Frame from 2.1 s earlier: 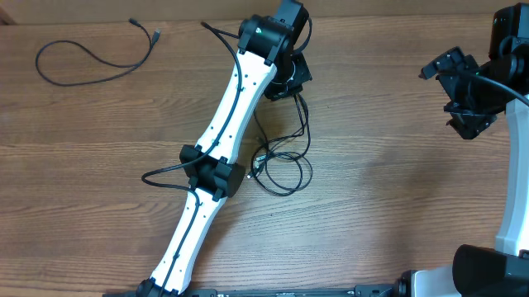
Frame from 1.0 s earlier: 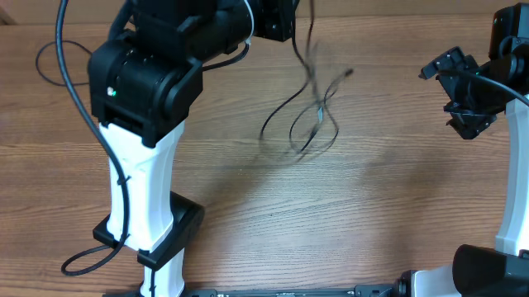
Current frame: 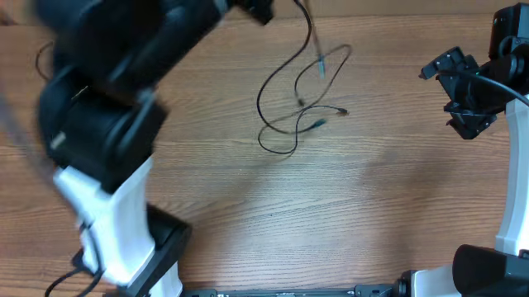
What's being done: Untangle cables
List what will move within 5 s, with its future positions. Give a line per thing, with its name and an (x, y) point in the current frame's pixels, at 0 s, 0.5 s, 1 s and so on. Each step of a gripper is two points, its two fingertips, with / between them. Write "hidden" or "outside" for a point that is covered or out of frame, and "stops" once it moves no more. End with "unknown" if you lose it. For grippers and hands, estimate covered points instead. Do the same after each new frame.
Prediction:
long thick black cable: (293, 70) (266, 78) (238, 87) (211, 95) (211, 82) (212, 70) (197, 69) (119, 118) (102, 119) (129, 105) (128, 100)
thin black cable: (306, 106) (293, 105) (279, 105) (266, 105) (273, 108) (280, 111) (286, 113) stops
robot's left gripper: outside outside outside outside outside outside outside (19, 43)/(19, 42) (34, 49)/(34, 48) (93, 29)/(93, 29) (51, 41)/(51, 41)

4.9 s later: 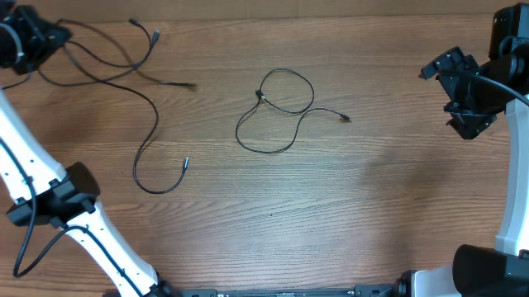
long thick black cable: (134, 97) (102, 111) (70, 124) (72, 128) (73, 132) (74, 136) (75, 137) (76, 138) (77, 133) (75, 129) (74, 129)
robot's left gripper: (65, 35)/(65, 35) (34, 82)/(34, 82) outside (6, 119)/(32, 88) (73, 124)/(104, 99) (90, 137)/(117, 112) (94, 127)/(105, 115) (94, 134)/(95, 134) (88, 106)/(88, 105) (77, 92)/(74, 85) (77, 110)/(76, 99)

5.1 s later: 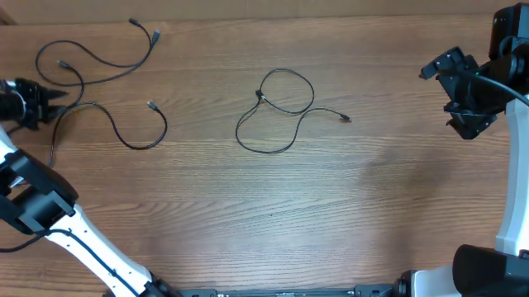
long thick black cable: (74, 130) (74, 130) (74, 130) (74, 130) (74, 130) (75, 131) (78, 133) (83, 141) stops
robot's left gripper: (68, 104)/(68, 93) (59, 81)/(81, 66) (57, 73)/(75, 60) (72, 80)/(85, 70) (81, 78)/(81, 78) (75, 71)/(76, 71) (81, 85)/(81, 85) (104, 110)/(105, 108) (89, 130)/(106, 114) outside/(9, 173) outside/(2, 187)

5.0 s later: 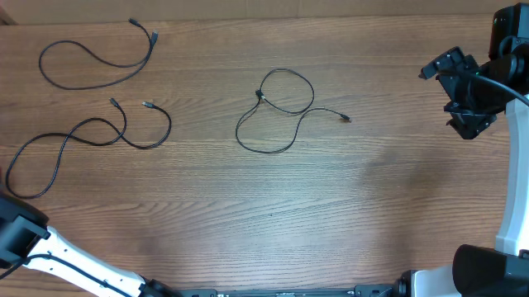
long thick black cable: (85, 144) (85, 139) (85, 134) (86, 126) stops
thin black cable: (286, 113) (286, 113) (286, 113) (286, 113) (286, 113) (286, 113) (285, 113) (279, 108) (261, 65) (239, 59) (184, 77)
robot's left gripper: outside (21, 191)/(21, 190) (10, 170)/(10, 170) outside/(26, 118) (64, 85)/(70, 55) (192, 83)/(221, 77) (246, 104)/(266, 108) (247, 97)/(247, 97) (252, 18)/(252, 18) (215, 22)/(215, 22) (133, 16)/(133, 16)

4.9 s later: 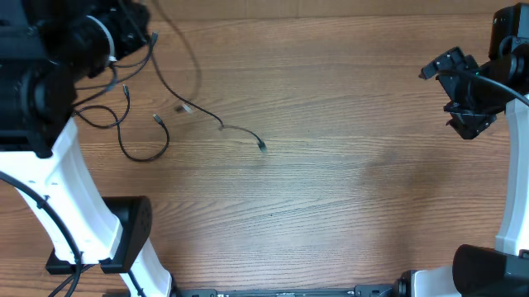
thin black cable: (188, 78) (157, 66) (164, 154) (132, 172) (100, 189) (68, 207) (64, 216) (61, 225) stops
robot's left gripper: (142, 16)/(142, 16) (131, 20)/(131, 20) (99, 100)/(100, 100) (64, 138)/(64, 138) (10, 172)/(10, 172) outside outside/(11, 183) (3, 246)/(22, 208) outside/(9, 230) (28, 271)/(39, 240) (39, 239)/(39, 239)

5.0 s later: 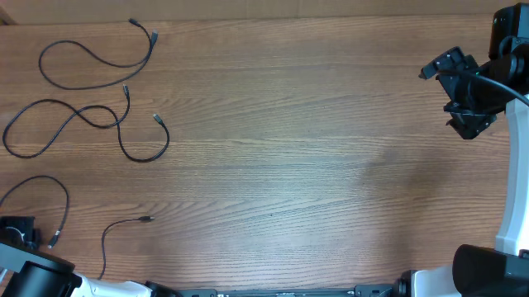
robot's left gripper: (39, 239)/(39, 239) (8, 247)/(14, 224) (19, 270)/(35, 239) (39, 247)/(39, 247) (33, 207)/(33, 207) (30, 194)/(27, 191) (37, 205)/(21, 180) (51, 235)/(59, 201) (35, 195)/(57, 163) (48, 187)/(75, 160) (19, 200)/(44, 158)

